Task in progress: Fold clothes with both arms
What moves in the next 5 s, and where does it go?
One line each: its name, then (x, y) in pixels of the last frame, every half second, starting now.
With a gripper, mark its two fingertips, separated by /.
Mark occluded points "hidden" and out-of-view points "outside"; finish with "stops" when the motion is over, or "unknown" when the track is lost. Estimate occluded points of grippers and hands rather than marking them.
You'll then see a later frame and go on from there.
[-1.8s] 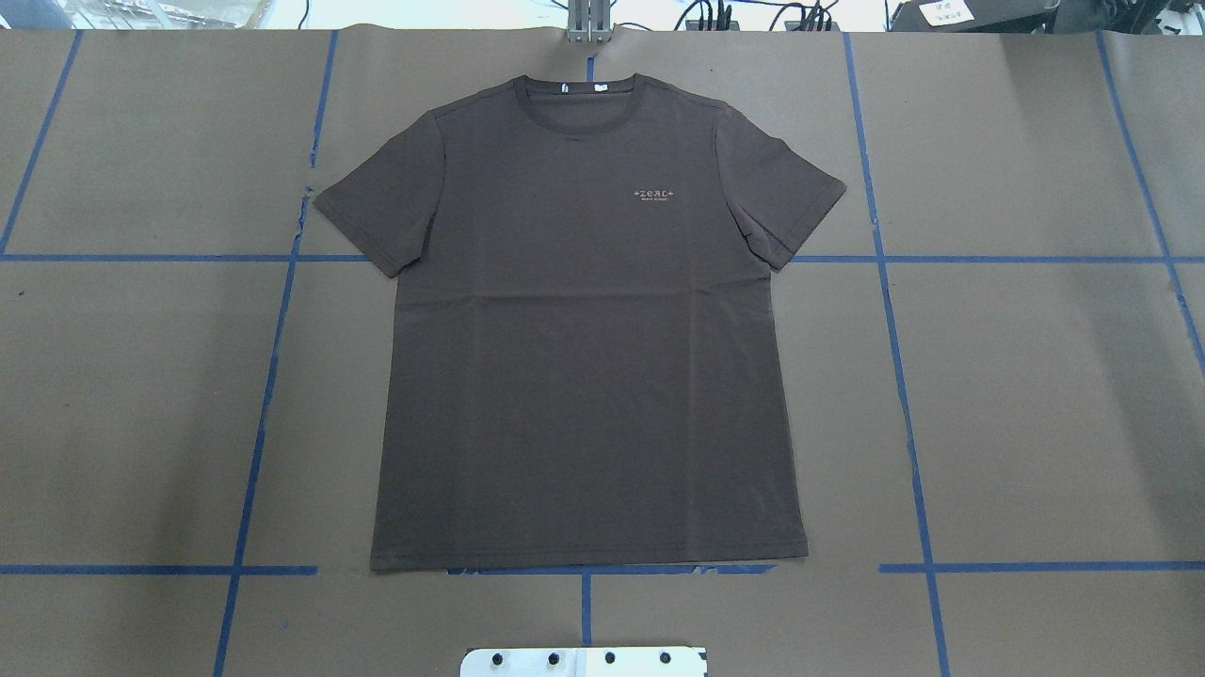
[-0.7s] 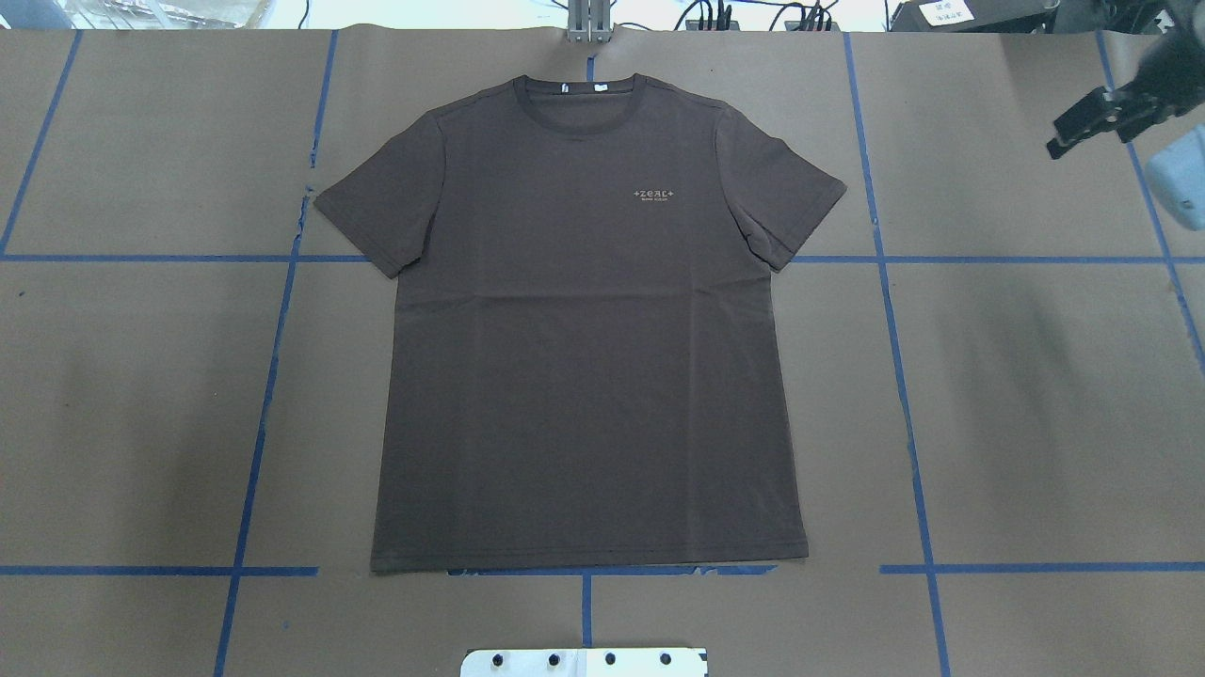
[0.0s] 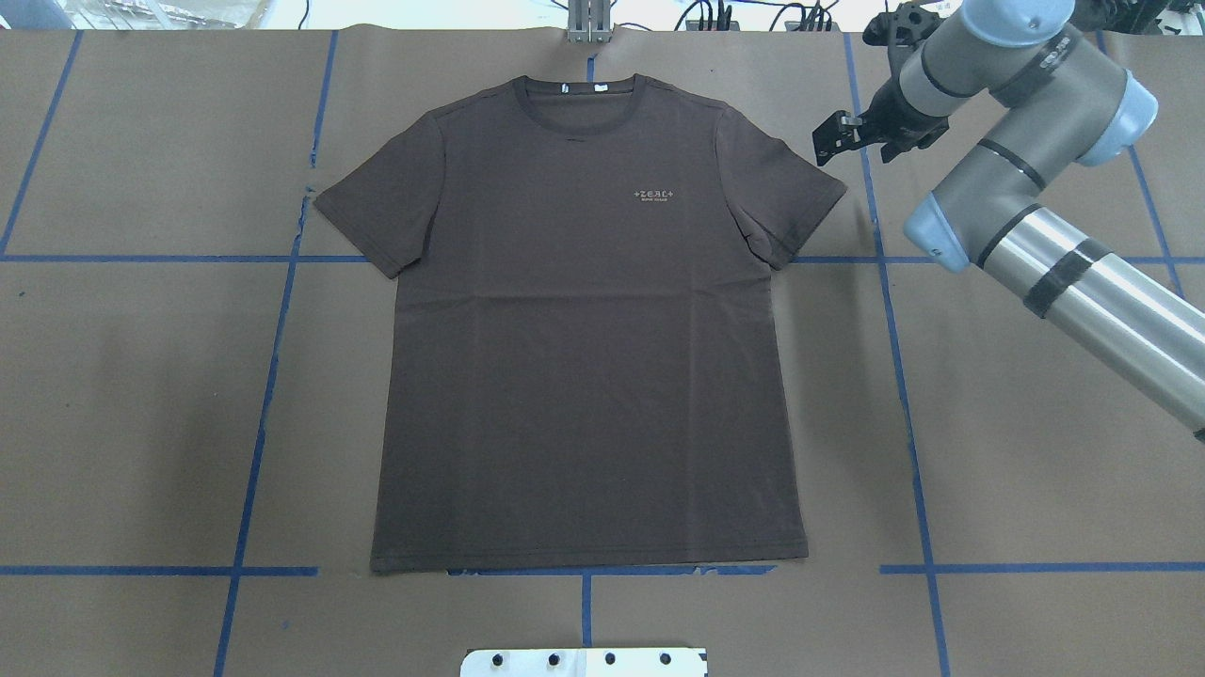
robot's left gripper: outside outside outside outside outside outside outside outside (64, 126)/(129, 132) (238, 161)/(300, 157) (292, 193)/(350, 189)
robot's right gripper: (820, 161)/(880, 158) (810, 173)/(869, 170) (811, 186)/(866, 184) (821, 190)/(844, 189) (807, 170)/(809, 170) (693, 149)/(694, 149) (646, 165)/(649, 164) (638, 164)/(694, 158) (759, 168)/(826, 173) (827, 185)/(899, 187) (844, 205)/(915, 199)

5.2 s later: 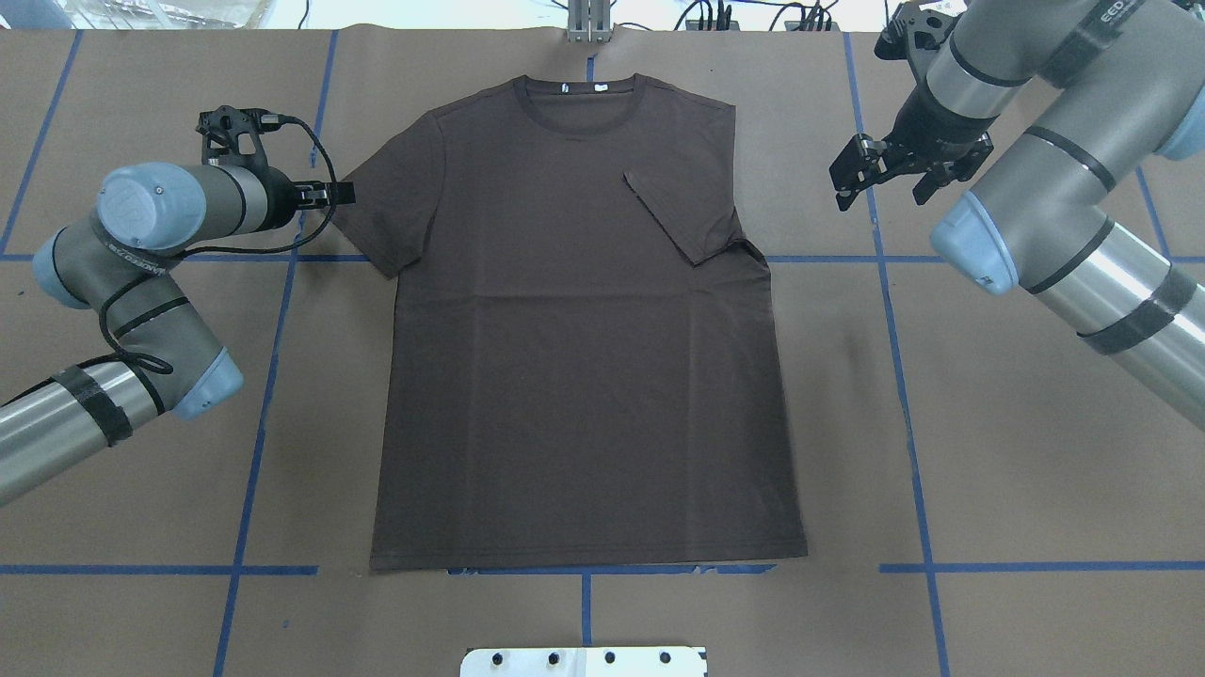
robot's left gripper: (292, 196)/(350, 194) (298, 199)/(352, 198) (314, 197)/(346, 197) (335, 194)/(336, 194) (394, 159)/(395, 159) (482, 148)/(484, 148) (491, 149)/(527, 146) (437, 185)/(499, 179) (357, 219)/(424, 214) stops
robot's right gripper: (843, 206)/(913, 200) (840, 205)/(910, 199) (840, 206)/(909, 199) (839, 205)/(909, 199) (840, 205)/(910, 200) (841, 206)/(911, 200) (839, 206)/(909, 200) (855, 220)/(925, 217) (832, 325)/(900, 327) (791, 426)/(861, 430) (758, 493)/(830, 494)

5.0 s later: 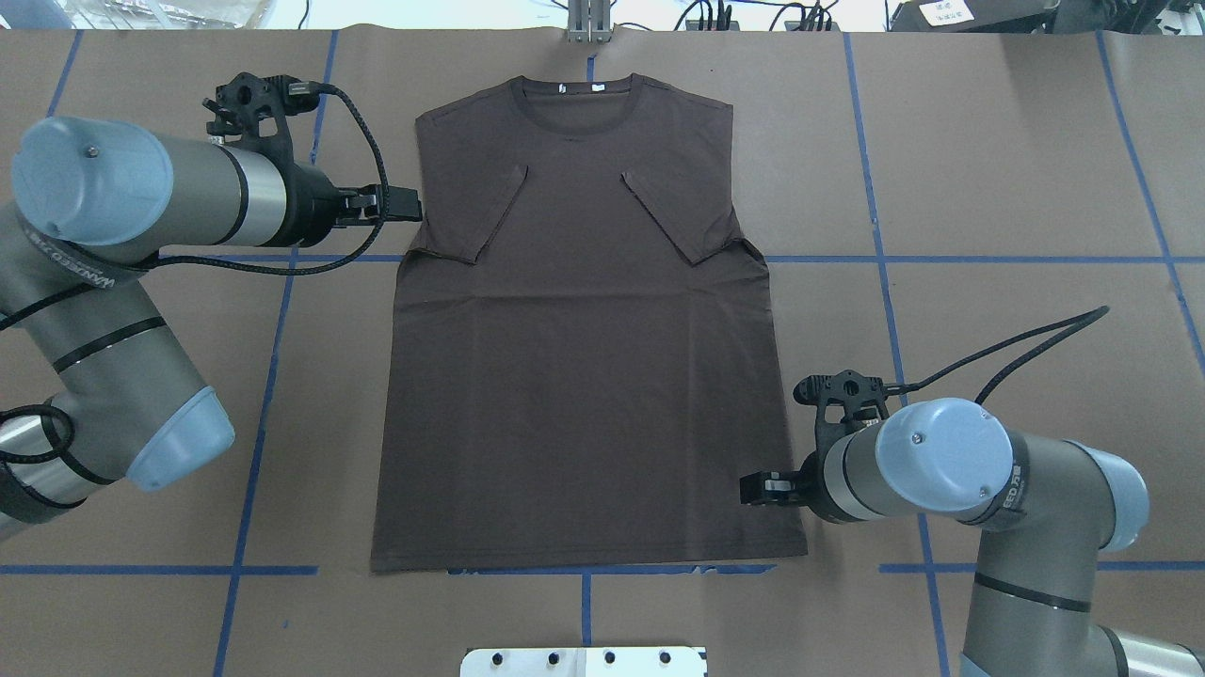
robot's left gripper: (348, 217)/(418, 211) (348, 218)/(417, 212) (349, 217)/(418, 211) (348, 217)/(418, 211) (348, 218)/(417, 213) (322, 303)/(389, 291) (332, 467)/(400, 436) (362, 568)/(428, 532) (360, 577)/(421, 544) (368, 571)/(414, 546) (371, 569)/(412, 547)
robot's right gripper: (757, 495)/(829, 496) (752, 522)/(823, 523) (763, 527)/(828, 529) (789, 533)/(812, 534) (794, 533)/(795, 533) (779, 529)/(781, 529) (775, 519)/(776, 519) (773, 508)/(774, 508) (772, 499)/(773, 499) stops

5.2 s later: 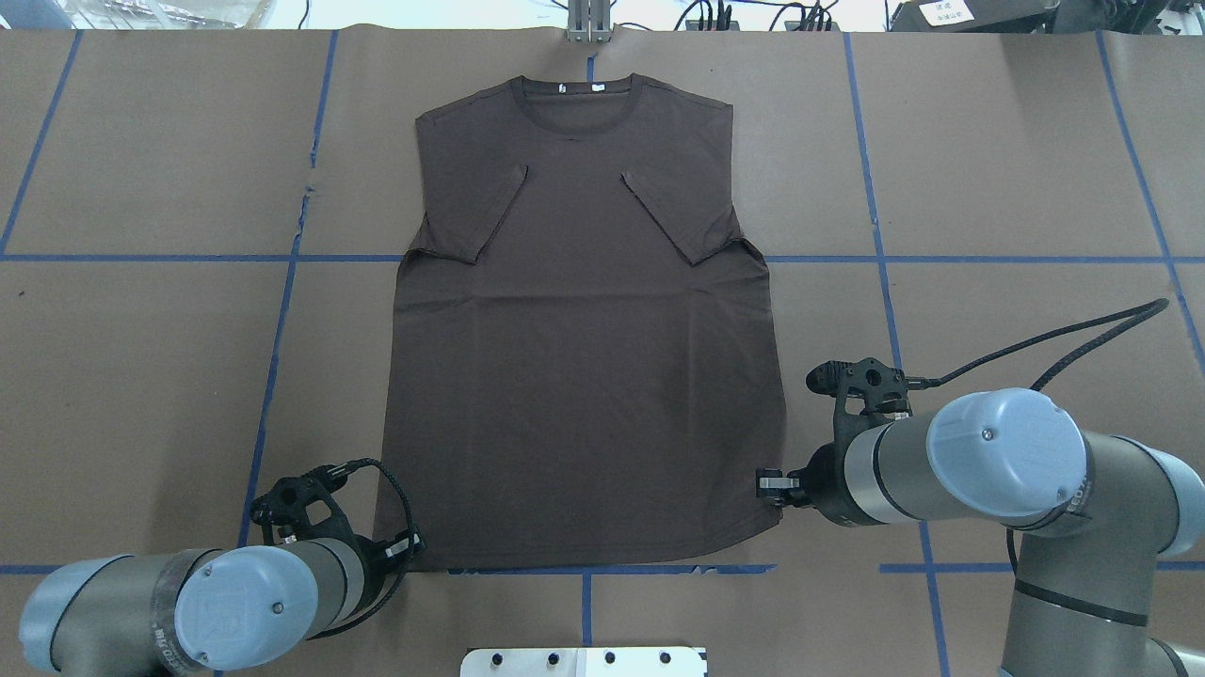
dark brown T-shirt: (582, 331) (582, 331) (582, 336) (585, 392) (586, 438) (585, 412) (586, 366) (585, 337) (584, 318) (581, 302) (581, 301)
robot's left gripper: (373, 568)/(410, 548) (385, 560)/(387, 559) (395, 558)/(396, 558) (406, 631)/(408, 631) outside (381, 625)/(383, 625) (365, 438)/(366, 438) (361, 319)/(362, 319) (369, 233)/(371, 233) (372, 202)/(374, 202) (390, 191)/(391, 191)
robot's right gripper: (775, 496)/(777, 496) (776, 496)/(778, 497) (779, 514)/(780, 514) (803, 590)/(804, 590) (821, 622)/(823, 622) (805, 510)/(806, 510) (805, 367)/(807, 367) (789, 269)/(790, 270) (768, 210)/(770, 210) (771, 180)/(773, 180) (762, 172)/(763, 173)

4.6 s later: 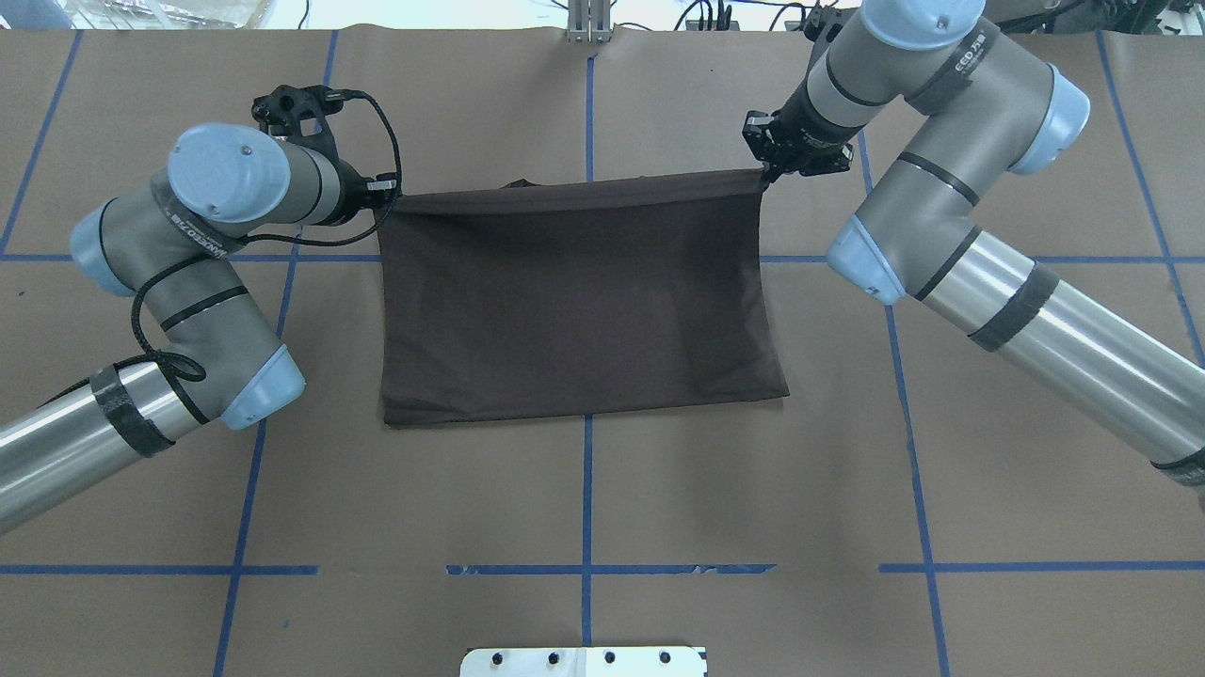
dark brown T-shirt: (580, 299) (581, 301) (581, 304) (582, 305) (582, 305) (582, 305) (582, 305) (623, 355) (671, 413) (716, 466) (716, 466)
robot's left gripper: (376, 200)/(377, 200) (393, 189)/(394, 189) (387, 189)/(401, 187) (367, 195)/(432, 183) (377, 196)/(443, 182) (378, 195)/(443, 180) (378, 196)/(443, 181) (378, 195)/(443, 180) (385, 200)/(449, 180) (412, 294)/(474, 262) (460, 469)/(514, 425)
robot's right gripper: (768, 176)/(770, 177) (761, 173)/(762, 173) (757, 175)/(765, 178) (738, 201)/(793, 219) (748, 332)/(812, 349) (748, 369)/(800, 380) (771, 376)/(772, 376) (799, 441)/(800, 441) (873, 633)/(874, 633) (826, 600)/(876, 597) (807, 462)/(879, 469)

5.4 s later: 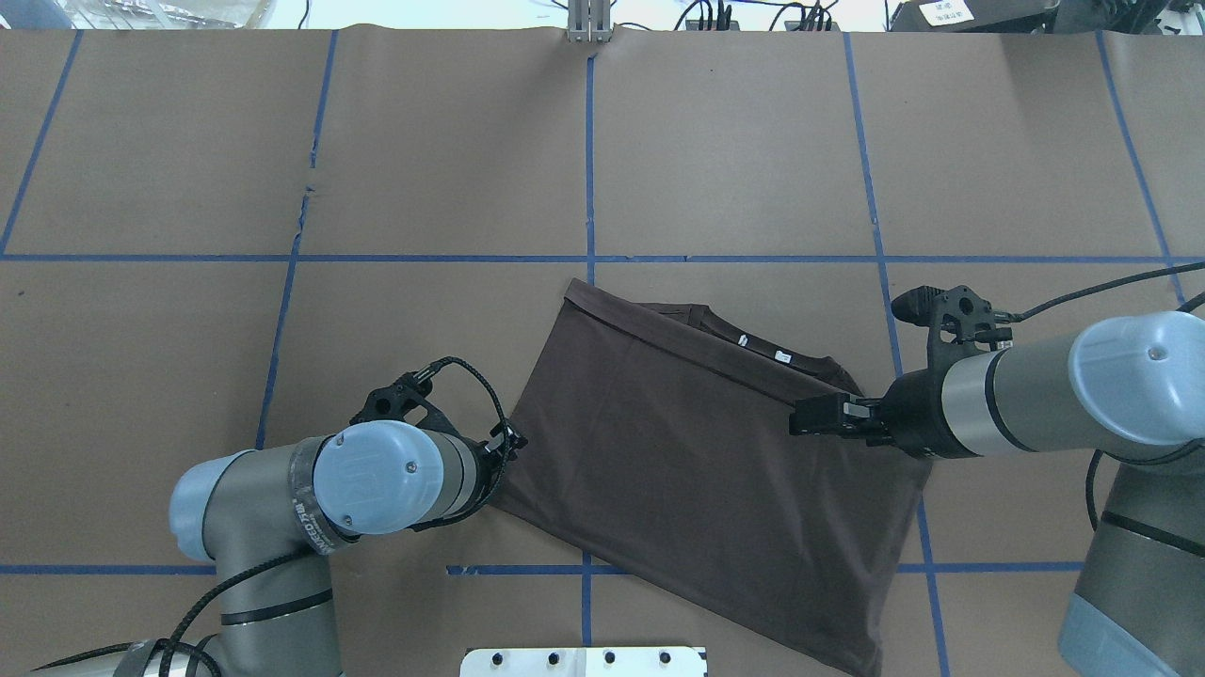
dark brown T-shirt: (716, 466) (716, 466) (716, 466) (716, 466) (699, 461) (645, 416) (616, 370) (611, 351) stops
robot's left gripper: (463, 494)/(511, 452) (462, 507)/(507, 469) (465, 508)/(503, 476) (485, 492)/(486, 491) (472, 464)/(473, 463) (432, 329)/(433, 328) (475, 200)/(476, 200) (501, 178)/(503, 177) (468, 162)/(506, 149) (420, 169)/(485, 153) (377, 184)/(452, 168)
robot's right gripper: (794, 426)/(864, 436) (793, 419)/(863, 430) (793, 417)/(863, 428) (793, 416)/(863, 426) (796, 412)/(866, 424) (796, 410)/(866, 421) (797, 404)/(868, 416) (797, 404)/(867, 416) (783, 395)/(852, 406) (759, 384)/(833, 387) (703, 403)/(781, 400)

